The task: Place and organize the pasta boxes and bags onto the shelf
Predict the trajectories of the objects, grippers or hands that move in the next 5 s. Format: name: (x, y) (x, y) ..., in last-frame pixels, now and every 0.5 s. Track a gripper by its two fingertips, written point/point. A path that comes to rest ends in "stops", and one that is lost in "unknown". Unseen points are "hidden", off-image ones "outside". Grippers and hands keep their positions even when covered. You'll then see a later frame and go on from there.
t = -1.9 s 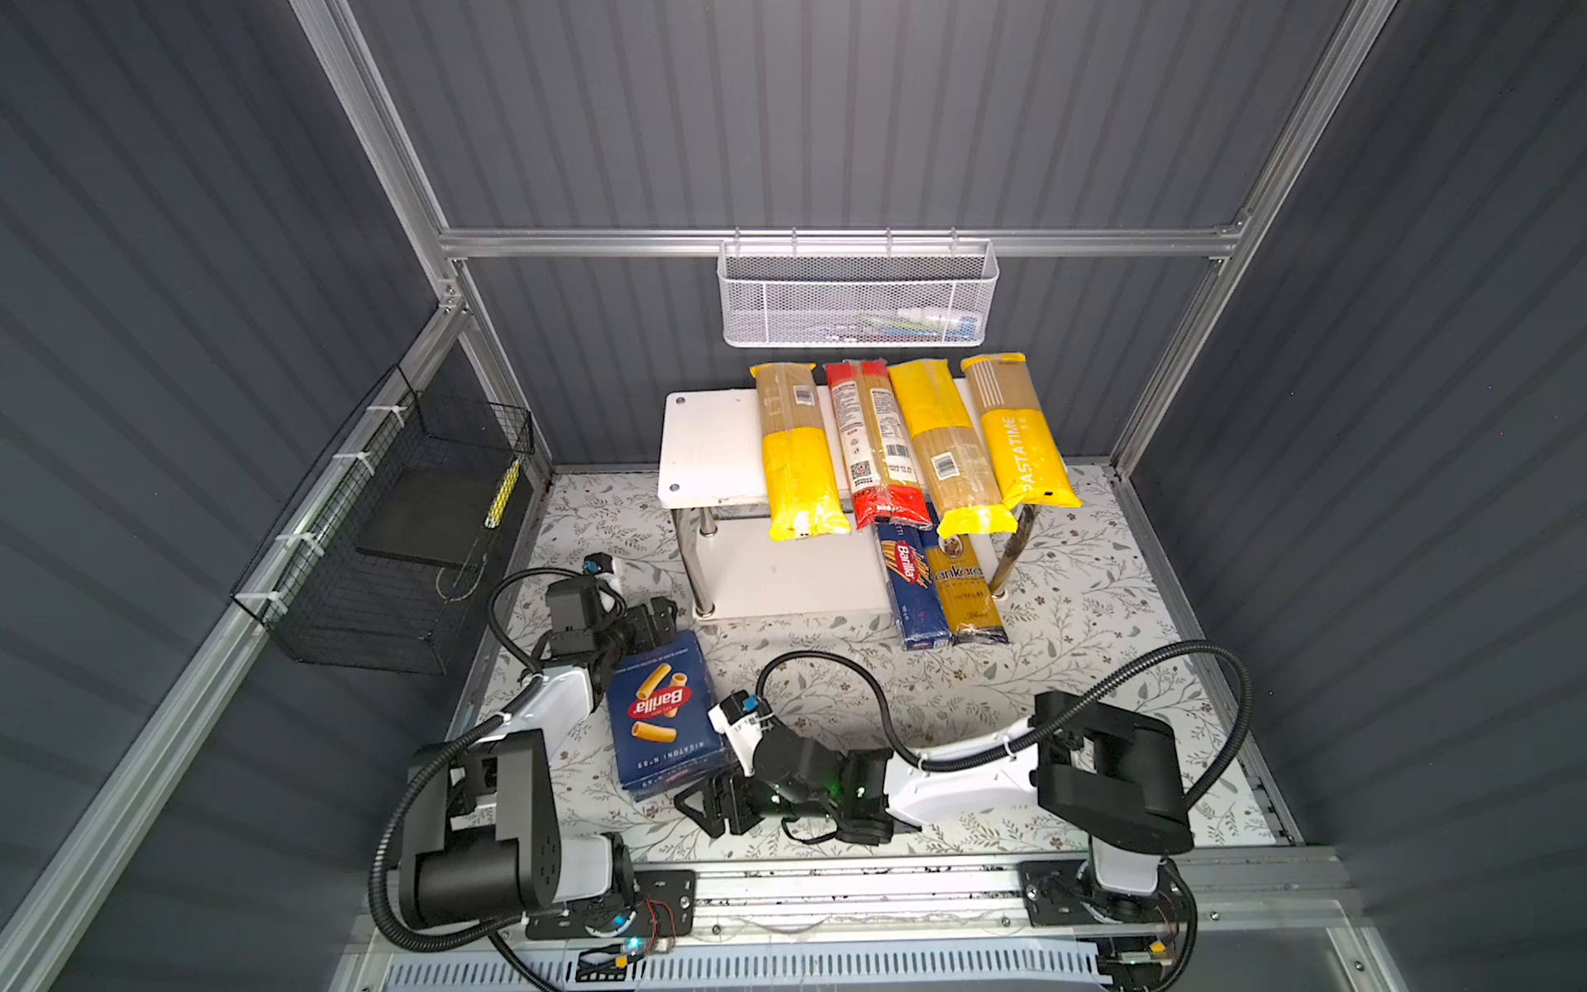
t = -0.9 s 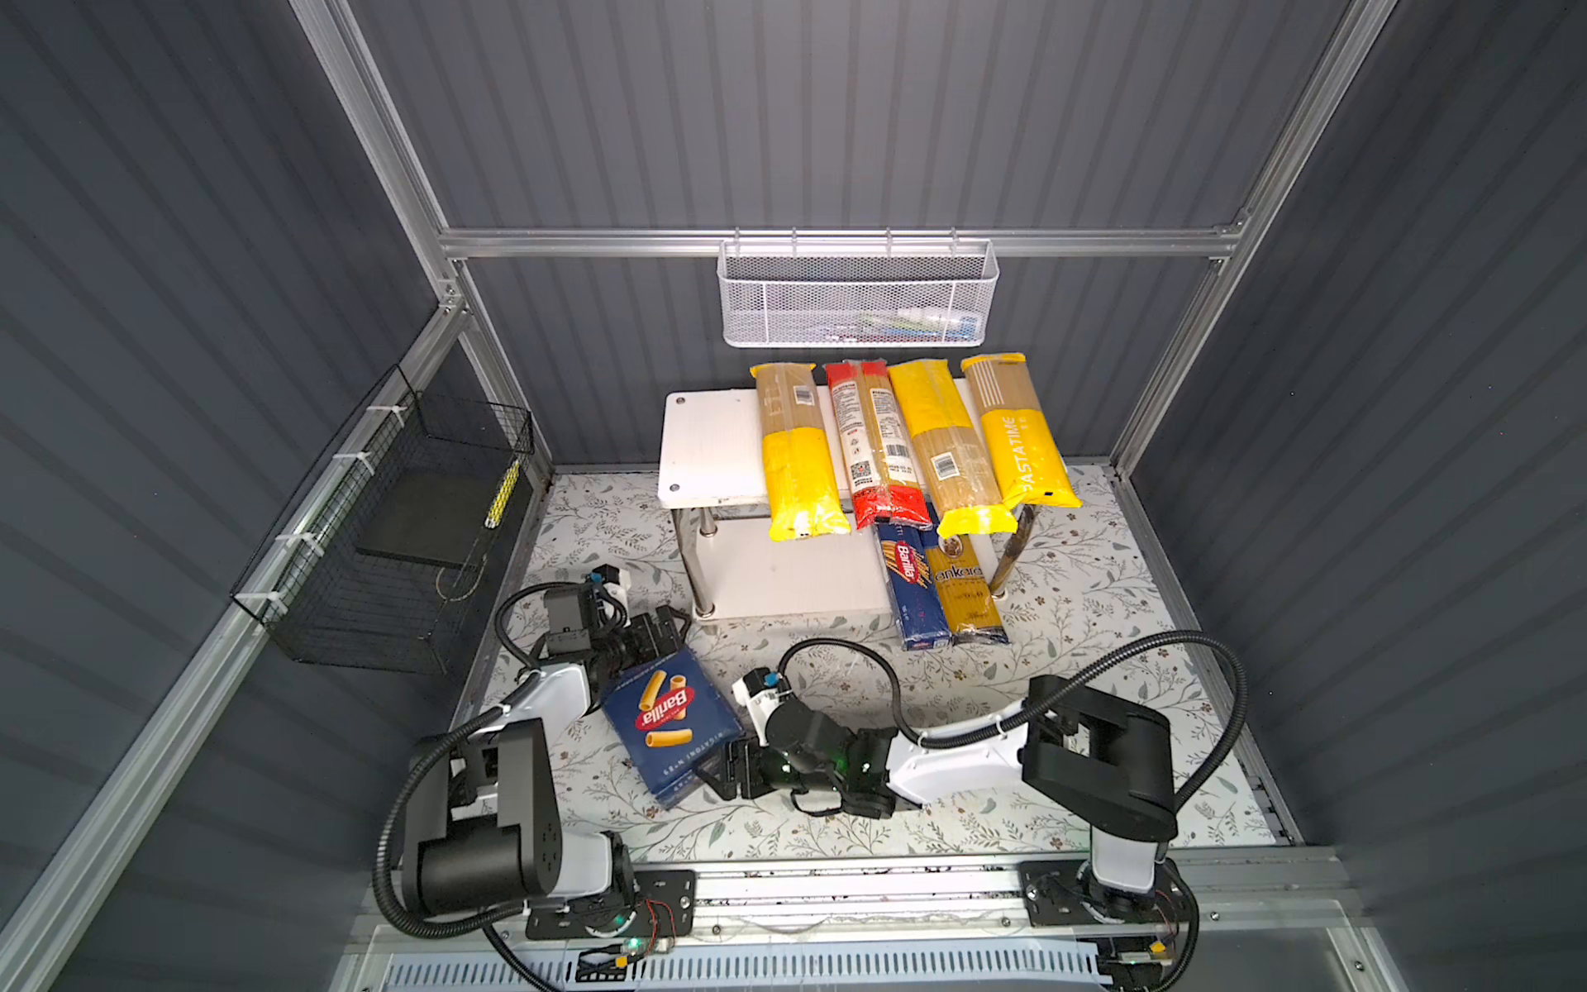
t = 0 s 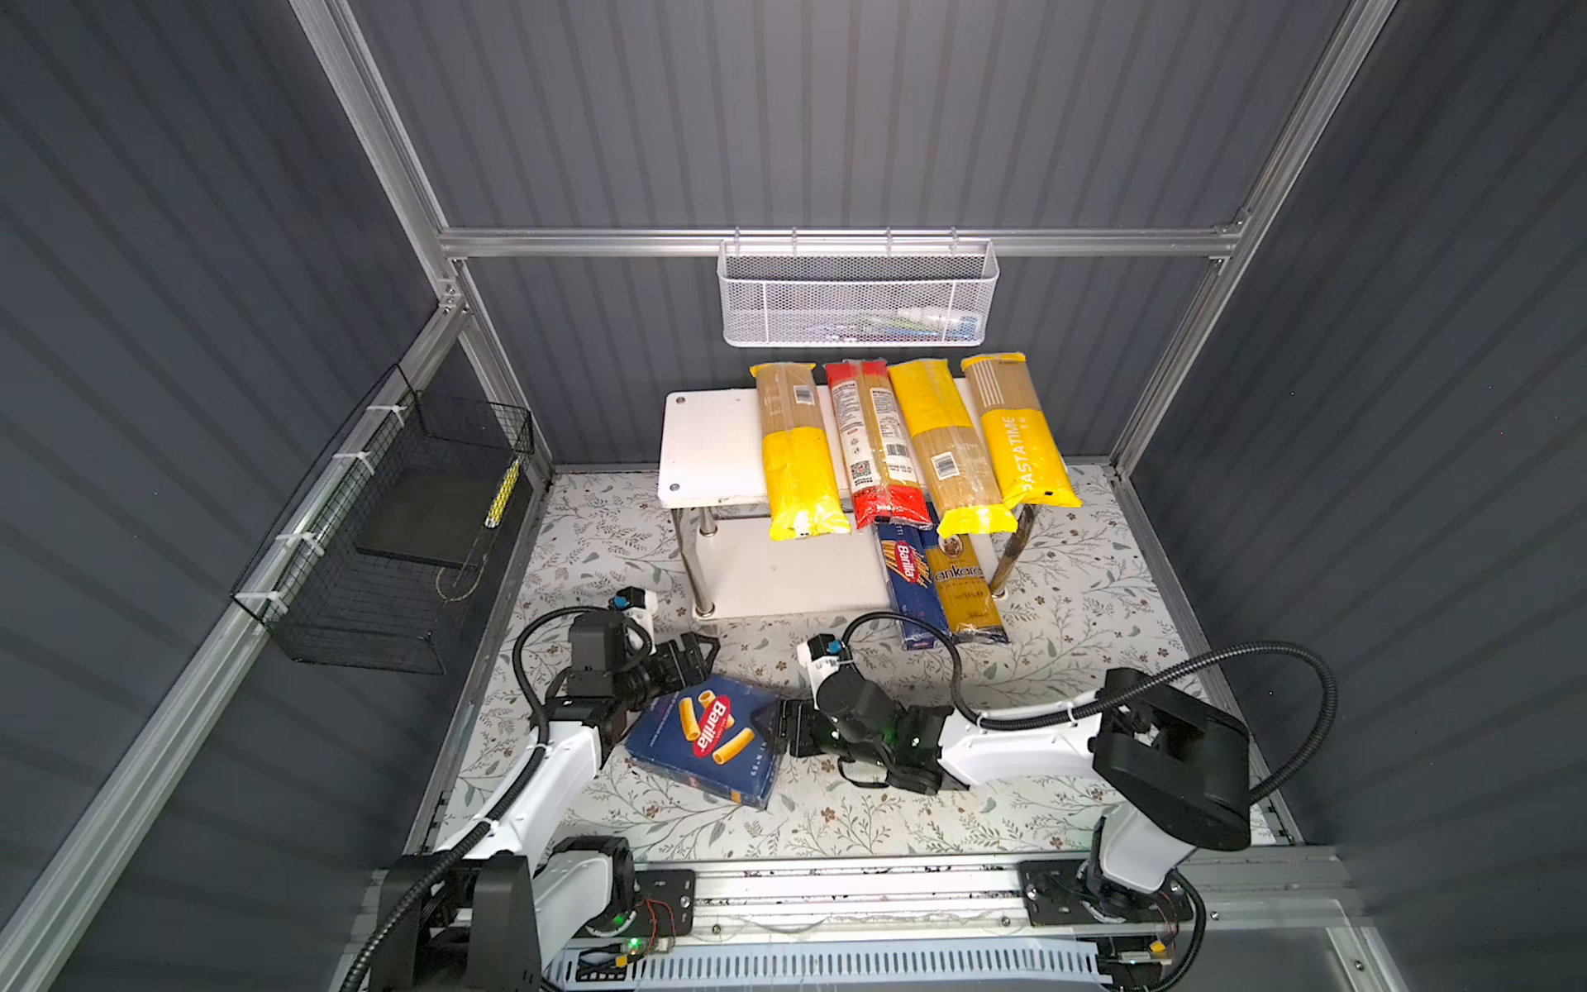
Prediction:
blue Barilla pasta box: (709, 737) (764, 729) (764, 729) (764, 729) (764, 729) (764, 729) (764, 729) (764, 729) (777, 713) (790, 696) (801, 678)
robot's left gripper: (675, 657)/(719, 644) (693, 676)/(742, 665) (676, 694)/(728, 682) (680, 703)/(733, 692) (683, 706)/(736, 694) (689, 705)/(736, 696) (691, 713)/(734, 701) (702, 721)/(742, 710) (724, 713)/(770, 709) (740, 683)/(788, 677) (744, 651)/(794, 646)
robot's right gripper: (751, 717)/(789, 714) (794, 676)/(833, 677) (843, 710)/(884, 705) (819, 740)/(860, 729) (809, 733)/(850, 723) (811, 722)/(850, 714) (799, 732)/(838, 725) (792, 735)/(829, 729) (800, 731)/(839, 724) (815, 712)/(855, 706) (817, 682)/(858, 679)

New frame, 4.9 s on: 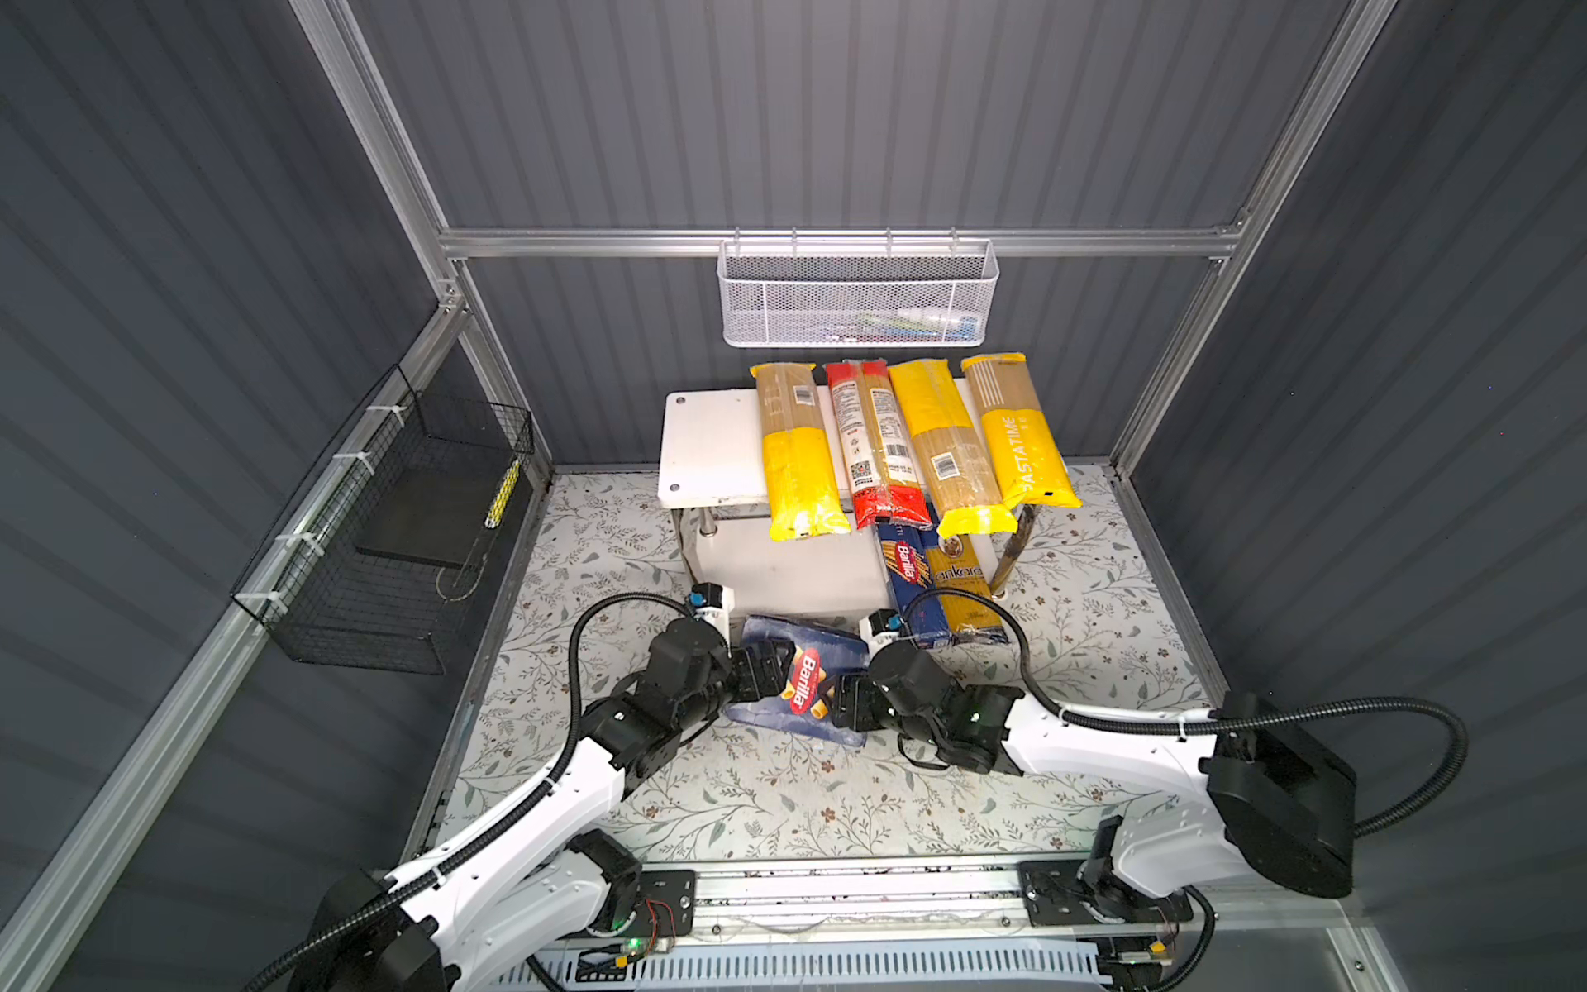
blue Barilla pasta box: (801, 682) (801, 650) (803, 633) (805, 611) (801, 594) (798, 582) (797, 577) stops
robot's left gripper: (745, 652)/(795, 648) (738, 631)/(792, 629) (742, 623)/(797, 621) (744, 601)/(801, 599) (738, 584)/(793, 579) (736, 565)/(791, 557) (735, 556)/(792, 548) (729, 558)/(787, 551) (722, 556)/(781, 552) (709, 547)/(771, 544) (661, 594)/(728, 589)
robot's right gripper: (817, 689)/(858, 686) (815, 650)/(855, 648) (817, 621)/(857, 622) (816, 597)/(855, 601) (811, 572)/(848, 579) (810, 554)/(845, 562) (814, 547)/(848, 557) (812, 547)/(845, 559) (815, 542)/(849, 553) (832, 559)/(867, 566) (802, 643)/(837, 636)

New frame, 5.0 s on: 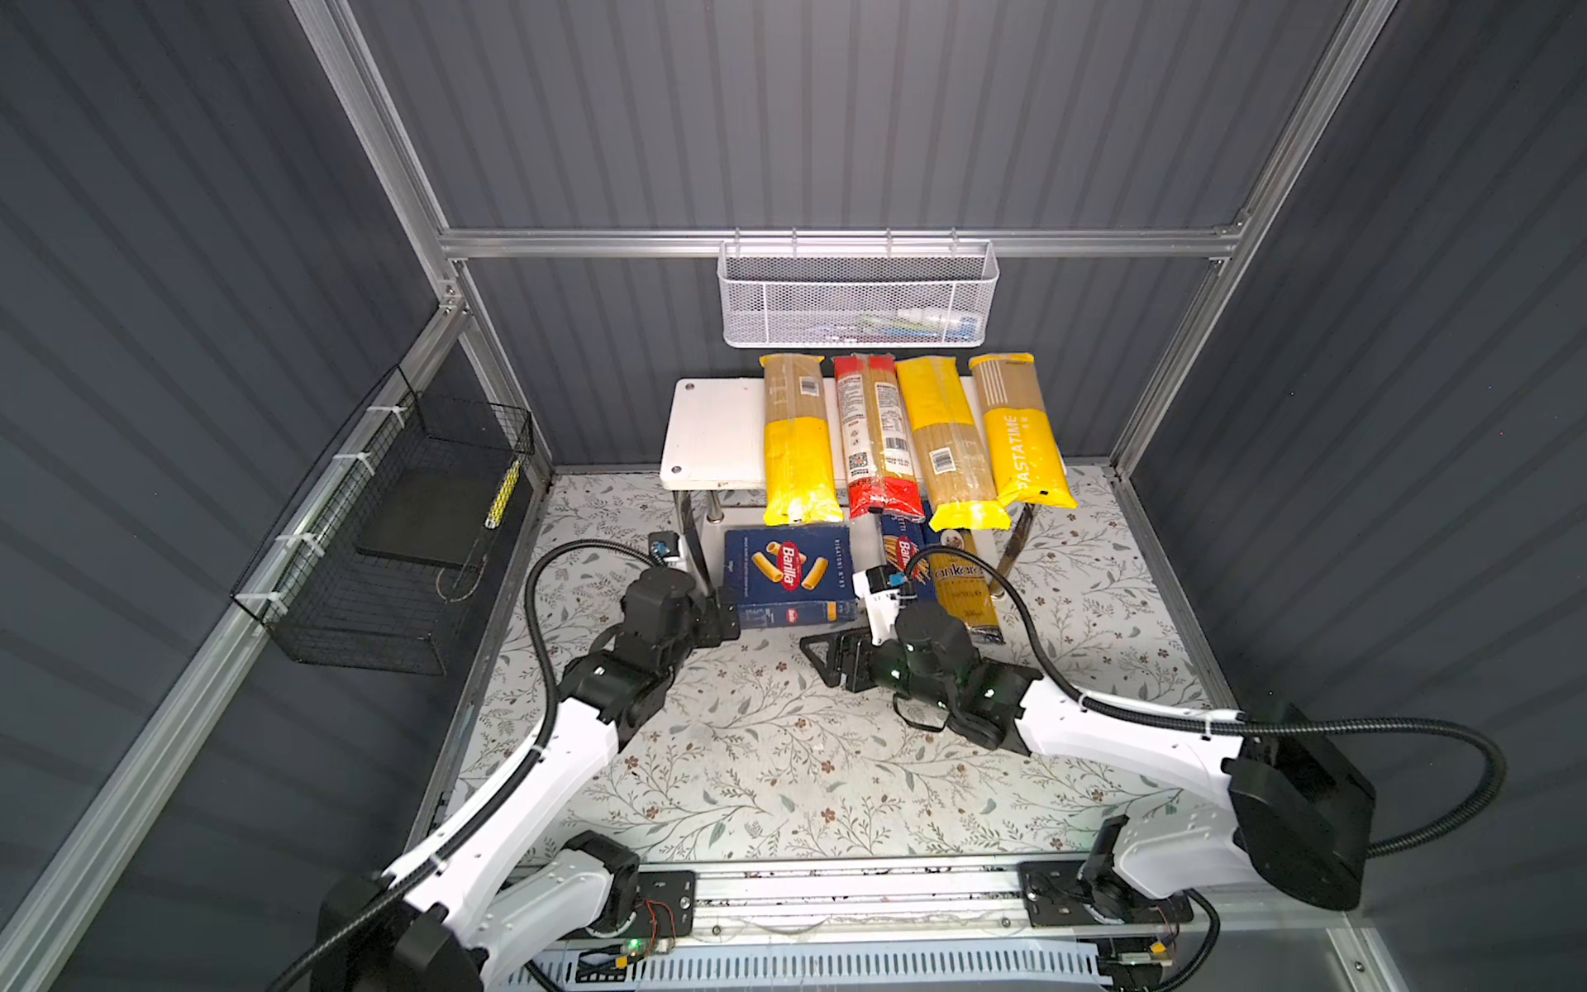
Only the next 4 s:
robot's left gripper: (661, 594)/(728, 589) (609, 662)/(680, 650) (621, 669)/(690, 659) (624, 666)/(692, 657) (621, 657)/(690, 646) (576, 637)/(640, 615) (579, 633)/(638, 617) (608, 607)/(663, 601) (632, 588)/(688, 591)
robot's right gripper: (802, 643)/(837, 636) (753, 654)/(788, 642) (739, 616)/(771, 606) (737, 595)/(769, 587) (768, 606)/(802, 597) (971, 615)/(1024, 621) (1056, 639)/(1120, 659) (1037, 607)/(1100, 615) (1025, 587)/(1087, 590)

